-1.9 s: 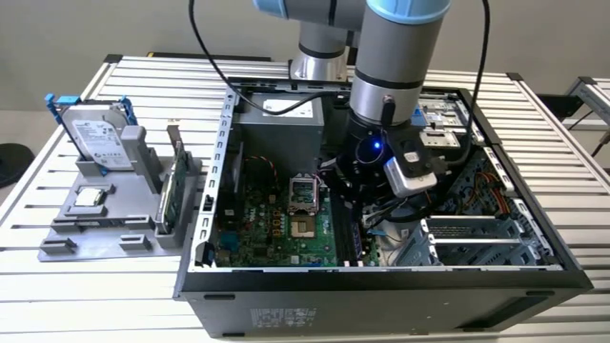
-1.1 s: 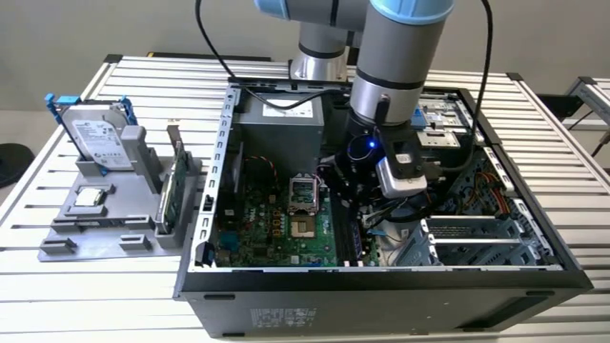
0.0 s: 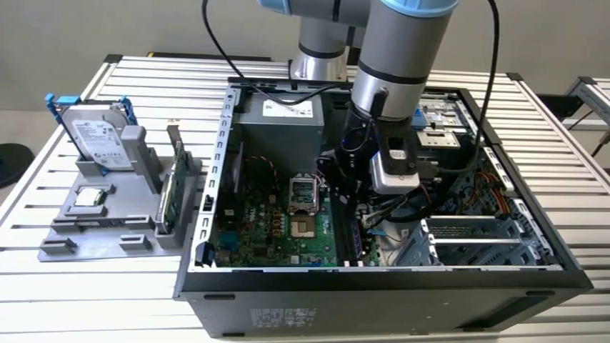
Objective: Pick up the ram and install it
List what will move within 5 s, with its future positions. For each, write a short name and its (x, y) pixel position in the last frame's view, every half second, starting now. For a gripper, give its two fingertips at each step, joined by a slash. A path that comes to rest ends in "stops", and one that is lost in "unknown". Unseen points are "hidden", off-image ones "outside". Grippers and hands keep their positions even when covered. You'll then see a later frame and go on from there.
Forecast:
gripper: (351, 215)/(351, 215) (351, 214)/(351, 214) (350, 213)/(350, 213) (349, 212)/(349, 212) (348, 210)/(348, 210) (348, 203)/(348, 203) stops

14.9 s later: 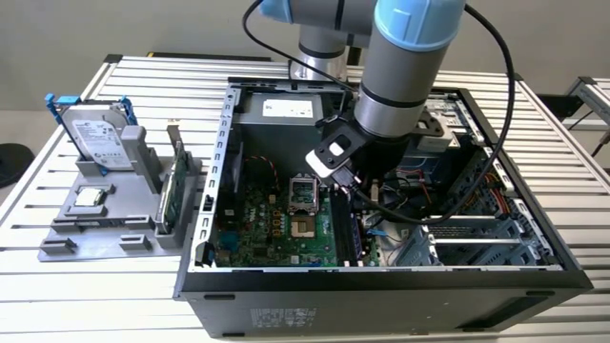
gripper: (356, 211)/(356, 211) (356, 212)/(356, 212) (356, 212)/(356, 212) (356, 212)/(356, 212) (356, 212)/(356, 212) (356, 212)/(356, 212) (356, 213)/(356, 213) (356, 213)/(356, 213) (357, 210)/(357, 210) (360, 202)/(360, 202) (362, 194)/(362, 194)

